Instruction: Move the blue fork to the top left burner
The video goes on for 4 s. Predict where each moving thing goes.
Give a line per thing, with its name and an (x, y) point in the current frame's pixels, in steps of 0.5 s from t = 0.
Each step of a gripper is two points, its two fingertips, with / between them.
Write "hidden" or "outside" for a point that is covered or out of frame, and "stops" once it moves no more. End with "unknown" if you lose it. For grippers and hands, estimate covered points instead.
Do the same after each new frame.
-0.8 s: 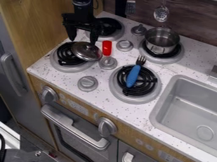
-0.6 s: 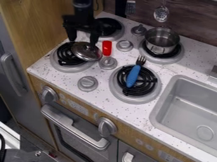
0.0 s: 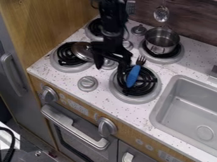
blue-handled fork: (135, 72) (135, 72) (135, 72) (131, 72) (120, 53) (108, 31) (97, 21) (97, 25) (96, 28)
black robot gripper: (99, 69)/(120, 76) (115, 74)/(138, 81) (118, 75)/(142, 83) (120, 77)/(135, 82) (111, 59)/(123, 62) (98, 38)/(110, 40) (88, 27)/(99, 29) (88, 31)/(99, 33) (85, 37)/(102, 40)

